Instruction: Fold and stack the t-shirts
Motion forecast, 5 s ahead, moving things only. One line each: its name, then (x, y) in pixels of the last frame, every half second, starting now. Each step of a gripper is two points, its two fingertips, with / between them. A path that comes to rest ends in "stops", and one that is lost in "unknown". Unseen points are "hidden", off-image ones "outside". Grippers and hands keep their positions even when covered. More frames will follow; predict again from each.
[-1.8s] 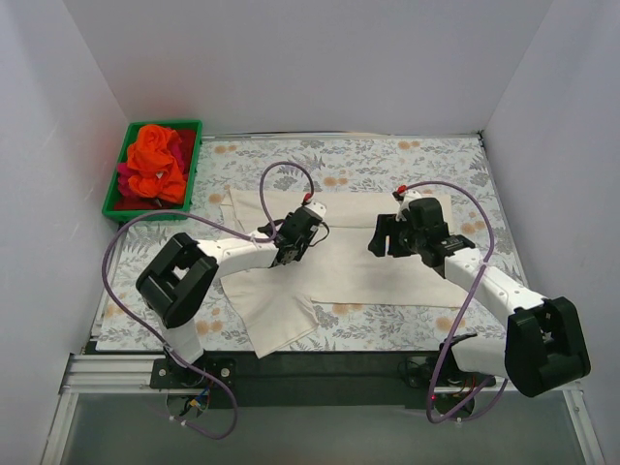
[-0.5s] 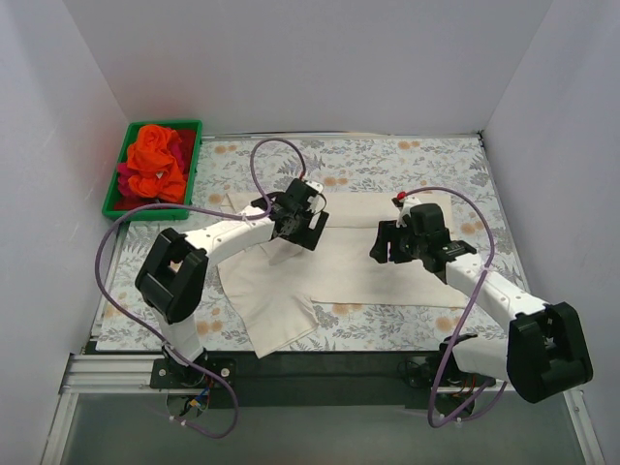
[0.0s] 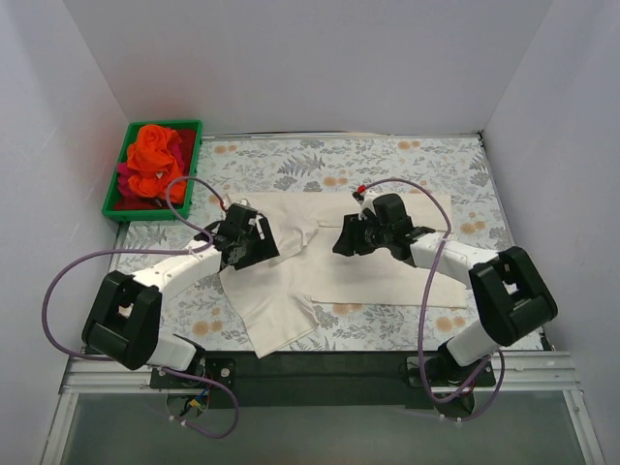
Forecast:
robot's left gripper: (255, 261)/(278, 253) (270, 257)/(287, 251) (277, 255)/(279, 254) (268, 243)/(271, 241) (266, 238)/(268, 237) (262, 235)/(264, 233) (263, 249)/(265, 247) (264, 254)/(267, 252) stops
robot's right gripper: (334, 248)/(344, 246) (319, 242)/(329, 240) (314, 241)/(323, 239) (307, 237)/(315, 236) (303, 236)/(310, 235) (305, 235)/(305, 234) (310, 224)/(312, 224) (315, 244)/(323, 244) (314, 238)/(322, 237) stops

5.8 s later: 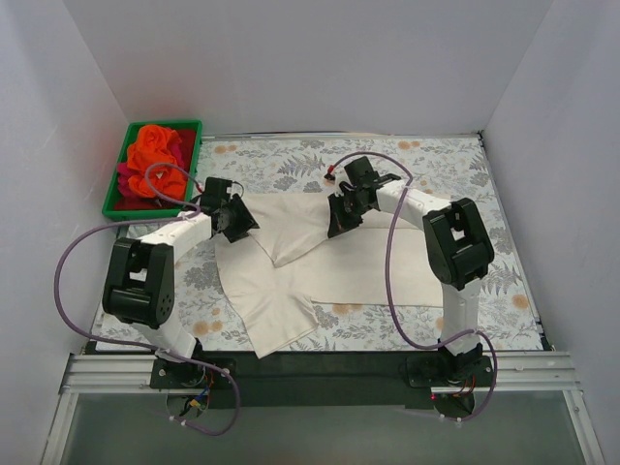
cream t-shirt: (330, 258) (330, 258) (330, 258) (330, 258) (331, 255) (333, 252) (334, 247) (335, 241) (335, 237) stops
robot's left gripper: (247, 234)/(258, 226) (227, 213)/(244, 202) (228, 205)/(242, 197) (227, 202)/(237, 196) (226, 196)/(229, 194) (218, 193)/(234, 185) (233, 182)/(242, 178) (236, 197)/(241, 193) (236, 180)/(247, 174) (276, 182)/(292, 182) (293, 224)/(301, 226)
robot's right gripper: (329, 235)/(330, 235) (369, 212)/(377, 212) (416, 196)/(424, 198) (417, 198)/(425, 201) (434, 194)/(441, 197) (438, 187)/(445, 190) (431, 188)/(437, 190) (430, 196)/(436, 199) (434, 180)/(440, 183) (409, 185)/(416, 187) (385, 227)/(393, 228)

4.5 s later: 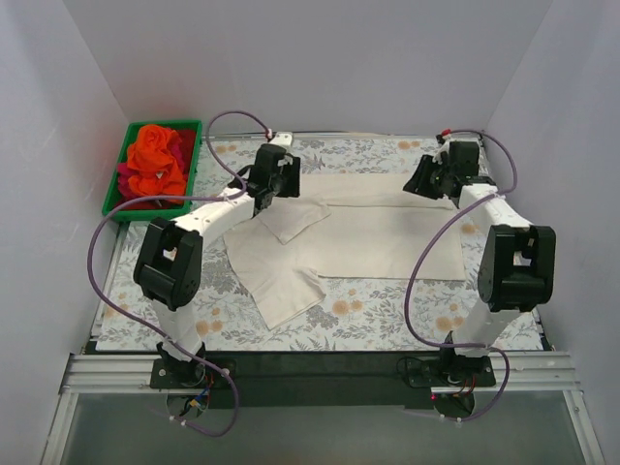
cream t-shirt: (335, 235) (335, 235) (335, 235) (335, 235) (335, 235) (335, 235) (335, 235) (334, 236) (332, 231) (331, 221) (330, 217)
robot's left gripper: (282, 183)/(297, 185) (294, 226)/(302, 229) (274, 229)/(293, 232) (225, 271)/(241, 264) (234, 272)/(241, 268) (236, 271)/(239, 270) (236, 271)/(239, 270) (232, 273)/(234, 271) (227, 263)/(229, 261) (226, 240)/(228, 238) (229, 233)/(232, 231)
robot's right gripper: (405, 187)/(412, 190) (385, 229)/(393, 230) (398, 234)/(407, 236) (423, 248)/(437, 251) (445, 260)/(459, 266) (457, 270)/(468, 275) (457, 268)/(459, 269) (458, 268)/(458, 268) (463, 249)/(464, 249) (459, 222)/(460, 222) (452, 215)/(452, 216)

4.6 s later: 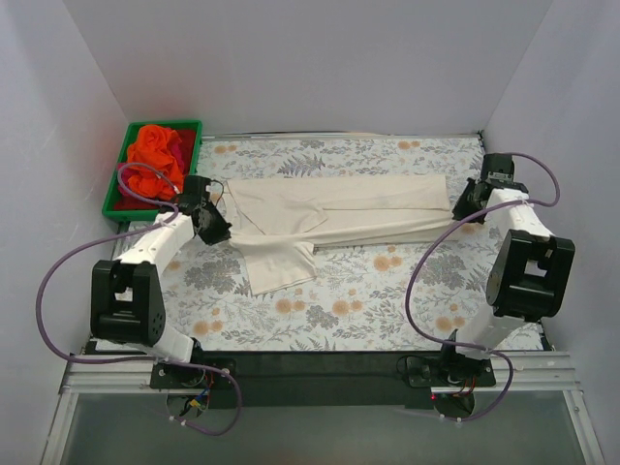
robot's left gripper: (227, 238)/(229, 236) (230, 228)/(232, 227) (232, 228)/(237, 225) (230, 227)/(253, 213) (248, 274)/(267, 265) (260, 277)/(270, 272) (266, 270)/(269, 268) (267, 200)/(270, 198) (271, 193)/(275, 192) (273, 187)/(295, 177) (232, 210)/(256, 200)
robot's right gripper: (456, 218)/(457, 218) (453, 216)/(453, 216) (452, 222)/(455, 223) (409, 202)/(425, 206) (327, 243)/(336, 243) (310, 262)/(318, 262) (310, 252)/(311, 252) (303, 197)/(304, 197) (313, 203)/(316, 203) (320, 196)/(331, 196) (348, 212)/(359, 209)

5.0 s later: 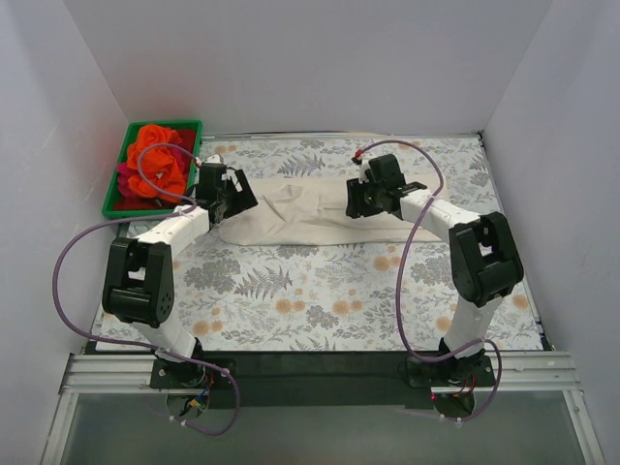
robot's left gripper: (232, 210)/(256, 200) (224, 233)/(248, 225) (227, 241)/(231, 240) (215, 254)/(221, 251) (206, 248)/(232, 233) (211, 249)/(237, 236) stops
robot's right gripper: (348, 212)/(359, 209) (424, 213)/(435, 217) (444, 228)/(454, 234) (452, 231)/(460, 239) (435, 218)/(445, 228) (428, 224)/(437, 235) (428, 218)/(437, 229) (426, 203)/(434, 213) (398, 191)/(408, 195) (332, 215)/(339, 215) (359, 202)/(368, 202)

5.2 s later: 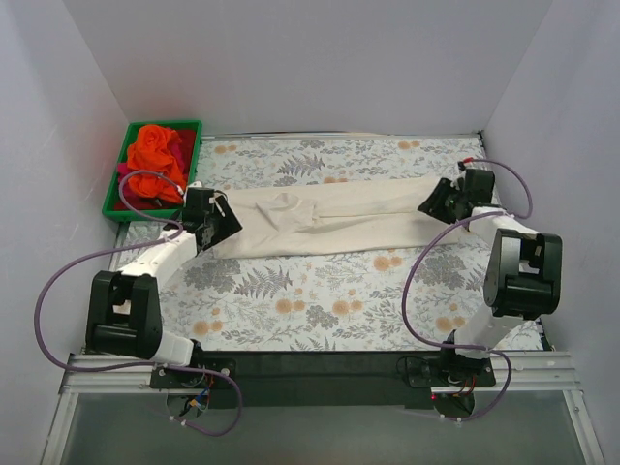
cream t-shirt: (331, 219) (332, 232) (332, 245) stops
robot's left gripper: (219, 238)/(238, 227) (225, 250)/(236, 243) (212, 274)/(233, 259) (245, 220)/(268, 212) (272, 215)/(291, 212) (283, 221)/(289, 220) (280, 208)/(283, 208) (271, 211)/(283, 209) (263, 228)/(282, 225) (266, 234)/(284, 231) (266, 216)/(282, 214)
robot's right gripper: (418, 207)/(426, 212) (437, 233)/(444, 240) (439, 257)/(447, 265) (346, 200)/(354, 203) (318, 222)/(325, 226) (310, 224)/(313, 225) (308, 219)/(308, 219) (316, 229)/(317, 229) (316, 234)/(317, 234) stops

